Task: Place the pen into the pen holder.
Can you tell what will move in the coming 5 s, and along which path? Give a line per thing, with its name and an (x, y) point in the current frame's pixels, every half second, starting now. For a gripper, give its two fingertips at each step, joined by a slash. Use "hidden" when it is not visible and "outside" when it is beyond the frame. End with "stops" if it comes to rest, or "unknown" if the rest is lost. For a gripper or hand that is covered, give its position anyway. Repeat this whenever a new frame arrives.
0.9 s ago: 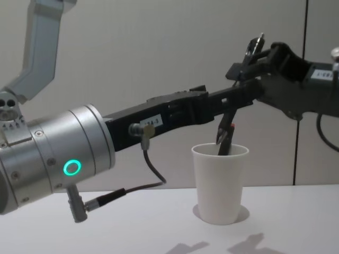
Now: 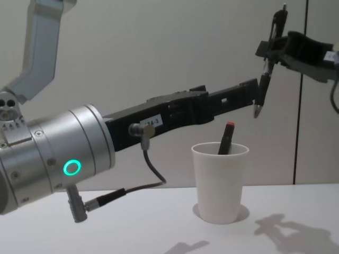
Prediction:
black ballpoint pen: (271, 61) (251, 77) (224, 116) (206, 171) stops
left gripper: (256, 89)/(201, 93) (256, 89)/(201, 93) (256, 89)/(201, 93) (256, 89)/(201, 93) (256, 89)/(201, 93) (256, 89)/(201, 93) (256, 89)/(201, 93) (251, 94)/(197, 96) (231, 110)/(179, 106) (201, 127)/(151, 115) (174, 132)/(124, 114)
right gripper: (262, 51)/(268, 48) (242, 70)/(247, 69) (217, 104)/(218, 101) (210, 128)/(194, 120) (208, 130)/(186, 123) (222, 111)/(196, 106) (258, 92)/(228, 86) (287, 95)/(256, 87) (301, 115)/(268, 105) (322, 143)/(285, 129) (333, 156)/(292, 139)

